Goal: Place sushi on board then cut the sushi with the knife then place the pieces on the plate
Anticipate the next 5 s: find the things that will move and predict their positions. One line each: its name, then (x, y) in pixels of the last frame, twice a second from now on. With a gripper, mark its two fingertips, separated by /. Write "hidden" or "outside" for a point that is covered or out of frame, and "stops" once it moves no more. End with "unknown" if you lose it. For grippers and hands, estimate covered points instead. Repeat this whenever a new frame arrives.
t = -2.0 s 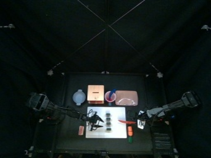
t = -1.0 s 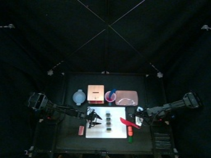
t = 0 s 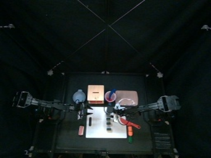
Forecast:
sushi roll piece: (108, 115) (108, 115) (108, 115) hidden (120, 98) stops
right gripper: (109, 111)/(107, 116) (108, 113)/(107, 117) (109, 113)/(108, 116) (117, 105)/(116, 108) (121, 98)/(119, 100) (122, 96)/(119, 99) (118, 102)/(116, 106) (113, 110)/(112, 115) (109, 116)/(109, 121) stops

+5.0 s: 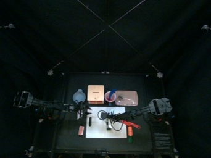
right gripper: (108, 117)/(107, 122) (108, 117)/(107, 122) (108, 118)/(107, 122) (108, 117)/(107, 121) (111, 113)/(110, 116) (117, 106)/(115, 109) (119, 102)/(117, 106) (121, 99)/(118, 103) (113, 114)/(112, 119) (109, 121)/(109, 127) (108, 123)/(108, 128)

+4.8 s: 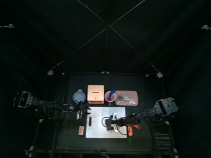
sushi roll piece: (109, 125) hidden hidden hidden hidden hidden hidden hidden hidden (131, 100) (131, 100)
right gripper: (108, 123)/(108, 128) (108, 124)/(108, 127) (110, 119)/(111, 123) (122, 105)/(121, 109) (128, 99)/(126, 103) (130, 97)/(128, 101) (126, 101)/(124, 106) (119, 111)/(118, 116) (112, 121)/(112, 126) (111, 122)/(111, 126) (118, 111)/(118, 114)

